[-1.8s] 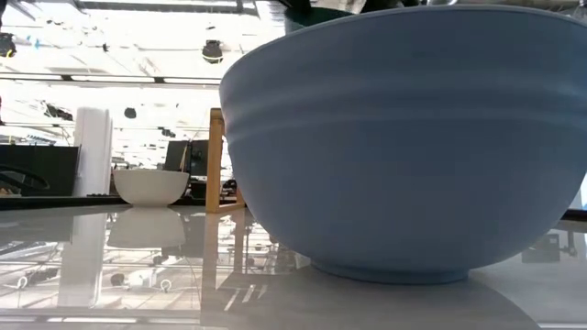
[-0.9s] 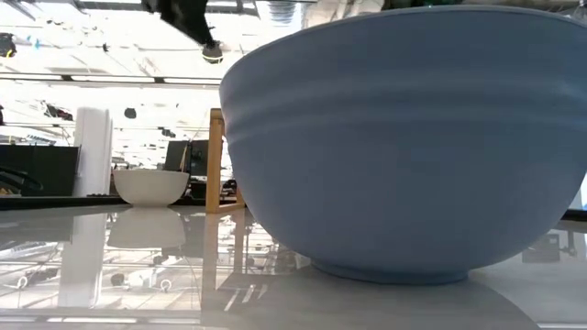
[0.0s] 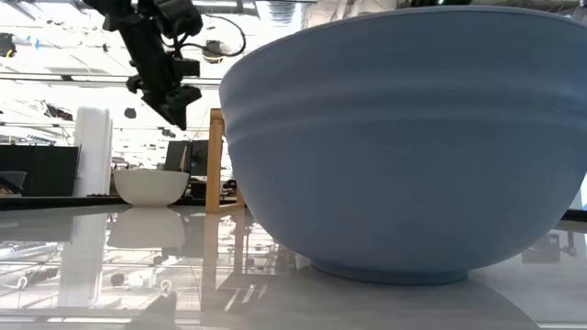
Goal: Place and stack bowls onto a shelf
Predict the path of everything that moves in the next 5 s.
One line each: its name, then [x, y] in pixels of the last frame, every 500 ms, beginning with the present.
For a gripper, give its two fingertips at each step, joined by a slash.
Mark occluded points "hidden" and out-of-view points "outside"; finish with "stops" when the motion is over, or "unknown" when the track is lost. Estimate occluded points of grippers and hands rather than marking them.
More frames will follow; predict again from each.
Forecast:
white bowl: [151, 187] [151, 187] [142, 183] [151, 120] [193, 81] [241, 48] [286, 16] [292, 16] [302, 16] [314, 16] hidden
robot's left gripper: [176, 124]/[185, 128] [168, 172]/[176, 175] [166, 187]/[167, 187] [165, 121]/[165, 121] [181, 63]/[181, 63] [236, 39]/[236, 39] [271, 36]/[271, 36] [273, 37]/[273, 37] [272, 41]/[272, 41] [290, 14]/[280, 37] outside
robot's right gripper: [391, 72]/[403, 80] [410, 72]/[421, 81] [413, 73]/[424, 83] [410, 74]/[421, 84] [379, 28]/[386, 45] outside outside outside [318, 11]/[320, 10] [335, 23]/[336, 23] [399, 68]/[400, 69]

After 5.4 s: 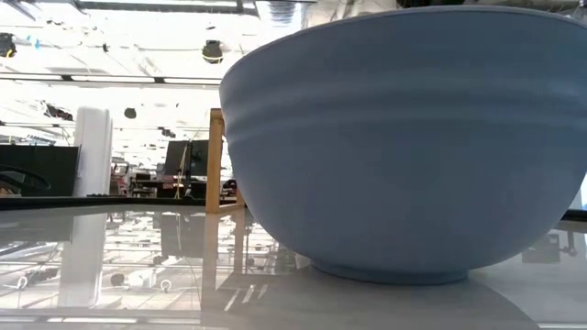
red bowl: hidden hidden hidden hidden hidden [20, 152] [108, 110] [218, 58] [307, 15] [317, 10] [336, 9]
robot's left gripper: outside [136, 48]/[113, 30] [76, 106]/[40, 94] [6, 94]/outside outside outside [202, 22]/[202, 22] outside outside outside outside
robot's right gripper: [390, 93]/[392, 94] [389, 73]/[401, 81] [397, 97]/[406, 102] [398, 72]/[407, 79] [406, 54]/[414, 64] [395, 63]/[404, 73] [376, 55]/[387, 62] [376, 15]/[390, 15] outside [347, 2]/[363, 2] [362, 4]/[363, 4]

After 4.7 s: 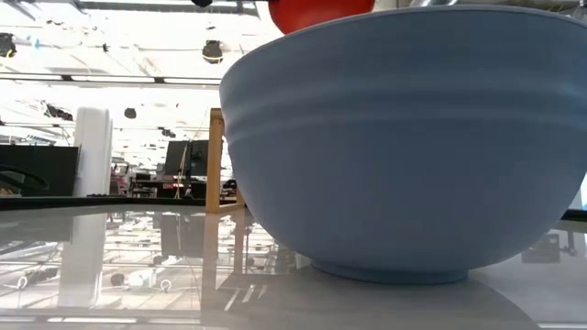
red bowl: [321, 8] [346, 9] [366, 17] [374, 34] hidden hidden hidden hidden hidden hidden hidden
blue bowl: [407, 143] [407, 143] [407, 143] [407, 143] [407, 143] [407, 143] [407, 143] [407, 143] [398, 138] [376, 125] [303, 121]
robot's left gripper: outside outside outside outside outside [274, 38]/[269, 27] [277, 52]/[269, 37] [310, 90]/[292, 54] [316, 126]/[312, 109] [319, 185]/[316, 169] [299, 178]/[299, 178]
robot's right gripper: [352, 5]/[363, 4] [361, 4]/[361, 4] [402, 7]/[403, 7] [395, 50]/[396, 50] [398, 89]/[399, 90] [386, 96]/[391, 98] [379, 65]/[387, 72] [391, 5]/[397, 15] [392, 16]/[399, 24] [391, 14]/[398, 22] [394, 5]/[400, 15]

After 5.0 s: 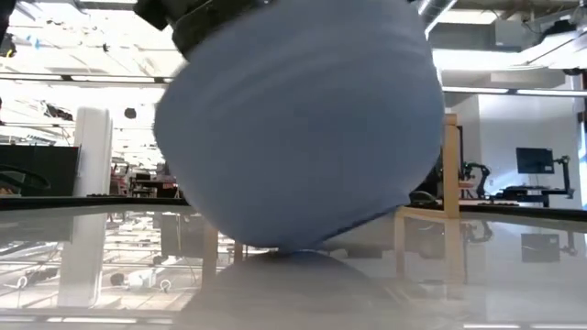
blue bowl: [302, 120] [323, 129] [341, 96] [349, 88] [377, 84] [374, 21] [371, 55] [372, 71] stops
robot's left gripper: [299, 180]/[299, 180] [301, 119]/[301, 119] [313, 59]/[313, 59] [319, 45]/[319, 45] [331, 26]/[338, 29] [278, 45]/[287, 52] [265, 99]/[269, 108] [301, 122]/[304, 127] [301, 44]/[304, 39] [236, 13]/[236, 7] outside
robot's right gripper: [394, 5]/[400, 15] [408, 35]/[413, 47] [374, 36]/[378, 46] [364, 67]/[369, 68] [380, 83]/[381, 83] [389, 21]/[390, 21] [390, 73]/[391, 74] [386, 67]/[394, 74] [413, 12]/[416, 29] [428, 28]/[423, 41] outside

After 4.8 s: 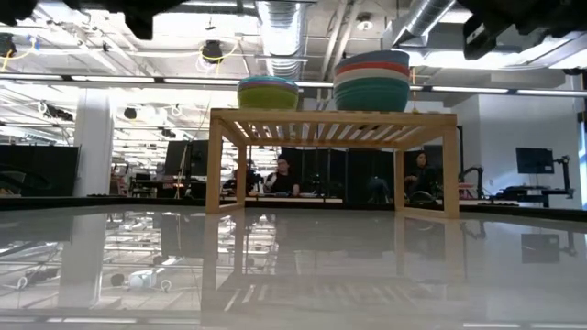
robot's left gripper: outside outside [157, 16]/[157, 11] [159, 25]/[157, 22] [148, 46]/[148, 45] [150, 71]/[149, 70] [151, 91]/[151, 91] [151, 85]/[151, 85] [153, 88]/[153, 88] [155, 92]/[155, 92] [155, 92]/[155, 92]
robot's right gripper: [443, 3]/[442, 4] outside [460, 41]/[460, 41] [461, 50]/[461, 50] [470, 51]/[469, 51] [458, 96]/[458, 96] [459, 103]/[459, 104] stops

